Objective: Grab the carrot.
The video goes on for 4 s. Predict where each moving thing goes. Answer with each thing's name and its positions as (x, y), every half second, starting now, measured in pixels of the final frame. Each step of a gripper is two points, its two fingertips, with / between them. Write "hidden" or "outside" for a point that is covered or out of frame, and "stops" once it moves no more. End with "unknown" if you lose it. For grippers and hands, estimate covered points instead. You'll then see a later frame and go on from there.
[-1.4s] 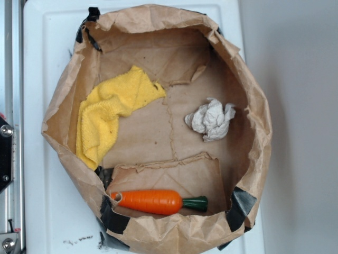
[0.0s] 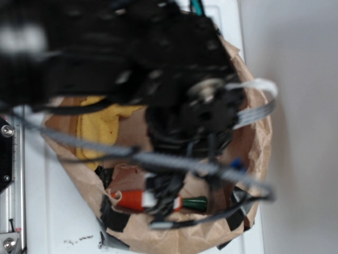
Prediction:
orange toy carrot: (158, 202) (158, 202) (158, 202) (158, 202) (158, 202) (165, 191) (166, 183) (170, 173) (164, 137)
black robot gripper: (177, 117)/(172, 164) (171, 101)/(168, 149) (149, 105)/(146, 151) (134, 121)/(130, 166) (154, 144)/(149, 187) (175, 165)/(171, 198) (178, 169)/(178, 194) (189, 156)/(188, 182) (177, 120)/(179, 147)

